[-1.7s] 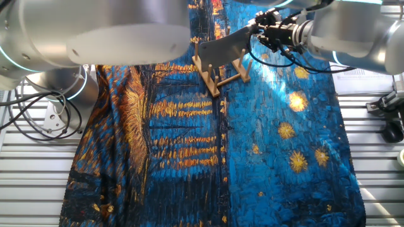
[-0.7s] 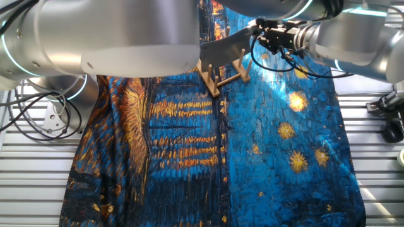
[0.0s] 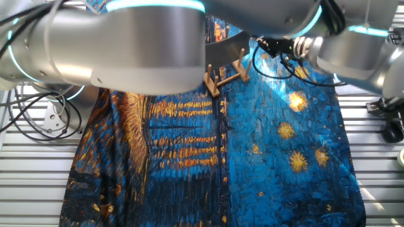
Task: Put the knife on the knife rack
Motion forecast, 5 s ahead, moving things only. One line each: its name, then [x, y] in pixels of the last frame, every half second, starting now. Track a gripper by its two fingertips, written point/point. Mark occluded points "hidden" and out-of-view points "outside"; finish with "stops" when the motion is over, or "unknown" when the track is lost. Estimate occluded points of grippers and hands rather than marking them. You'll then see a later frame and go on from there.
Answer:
gripper: [251, 27]/[251, 34] [249, 29]/[250, 35] [249, 30]/[250, 36] [248, 31]/[249, 37] [248, 32]/[249, 38] [248, 34]/[249, 40] [246, 34]/[247, 40] [246, 27]/[248, 41] [248, 16]/[252, 44] stops

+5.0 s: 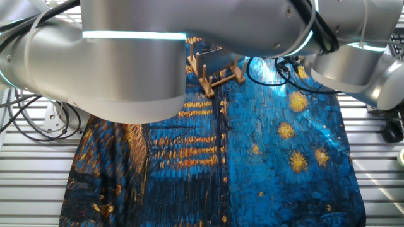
gripper: [248, 15]/[252, 44] [248, 15]/[252, 44] [248, 15]/[252, 44] outside/[255, 25] outside/[254, 6] [253, 2]/[253, 2] [253, 12]/[253, 12] [254, 16]/[254, 16] [254, 19]/[254, 19] [257, 50]/[257, 50] [258, 53]/[258, 53]

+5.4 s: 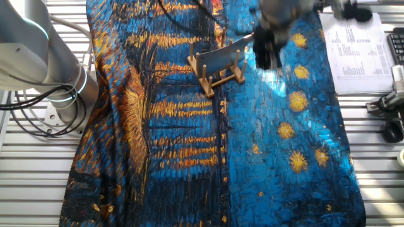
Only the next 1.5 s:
gripper: [260, 70]/[260, 70] [265, 96]/[265, 96] [261, 104]/[261, 104] [261, 104]/[261, 104]

